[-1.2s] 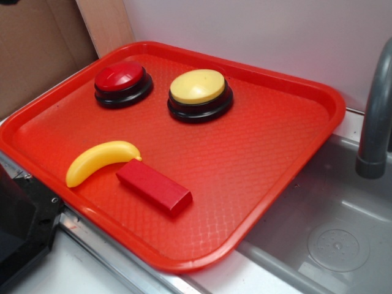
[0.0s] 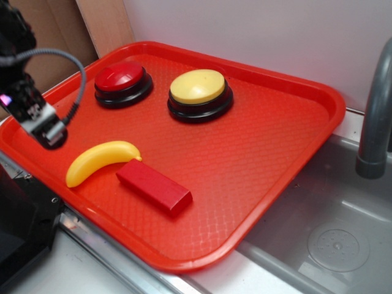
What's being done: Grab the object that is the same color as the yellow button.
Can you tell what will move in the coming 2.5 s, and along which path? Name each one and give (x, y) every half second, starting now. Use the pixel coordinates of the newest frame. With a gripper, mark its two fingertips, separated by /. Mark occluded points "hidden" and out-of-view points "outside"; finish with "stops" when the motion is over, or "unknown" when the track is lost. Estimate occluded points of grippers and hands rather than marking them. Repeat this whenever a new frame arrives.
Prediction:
yellow toy banana: (101, 157) (101, 157) (102, 157) (99, 145) (111, 99) (144, 34)
black robot gripper: (58, 145)/(12, 110) (89, 174)/(54, 133) (110, 190)/(85, 150) (108, 173)/(85, 142) (123, 125)/(92, 99) (160, 59)/(116, 35)

